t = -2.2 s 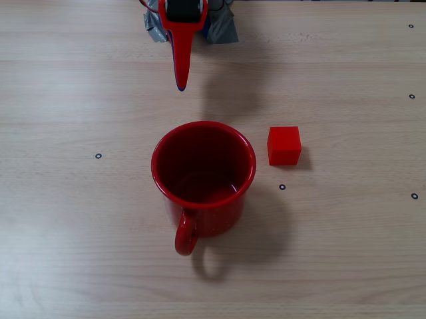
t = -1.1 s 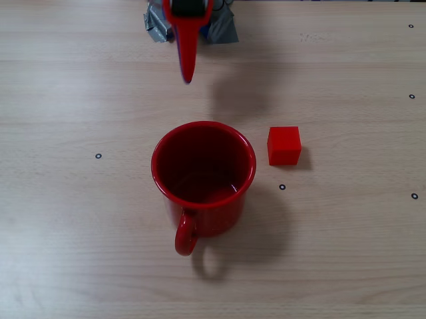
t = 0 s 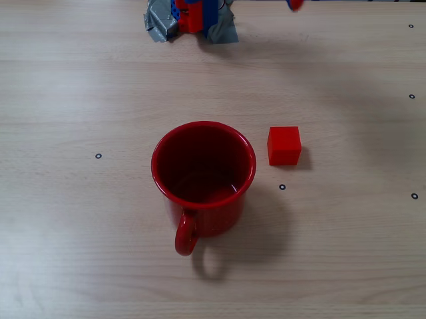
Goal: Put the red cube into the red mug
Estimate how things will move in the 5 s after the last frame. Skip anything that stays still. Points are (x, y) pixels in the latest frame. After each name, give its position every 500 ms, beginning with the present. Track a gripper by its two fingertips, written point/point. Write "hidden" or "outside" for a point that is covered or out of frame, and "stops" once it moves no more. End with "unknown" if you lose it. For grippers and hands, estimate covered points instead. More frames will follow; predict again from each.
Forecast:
red and blue gripper: (296, 9)/(293, 9) (301, 61)/(296, 58) (294, 108)/(290, 103) (289, 137)/(282, 121) (288, 169)/(274, 115) (292, 166)/(274, 105) (317, 163)/(294, 106) (313, 171)/(287, 115) (301, 184)/(279, 127) (298, 186)/(278, 133) (292, 175)/(277, 132)

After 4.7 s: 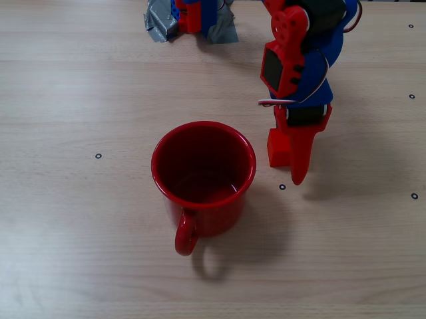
red cube: (284, 148) (279, 145) (274, 127) (271, 94) (259, 61) (223, 102) (207, 137) (202, 163) (198, 190) (198, 199) (199, 200)
red and blue gripper: (297, 183)/(279, 134) (289, 167)/(276, 132) (282, 141)/(270, 115) (281, 107)/(264, 81) (270, 70)/(250, 45) (229, 113)/(216, 86) (215, 150)/(204, 112) (216, 177)/(204, 124) (217, 204)/(204, 135) (218, 207)/(204, 136) outside

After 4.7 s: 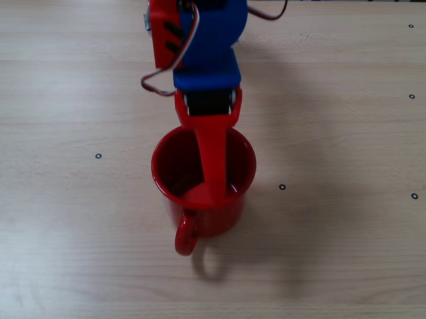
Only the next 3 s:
red and blue gripper: (218, 205)/(204, 135) outside outside outside outside (184, 87)/(184, 89) (184, 88)/(184, 90)

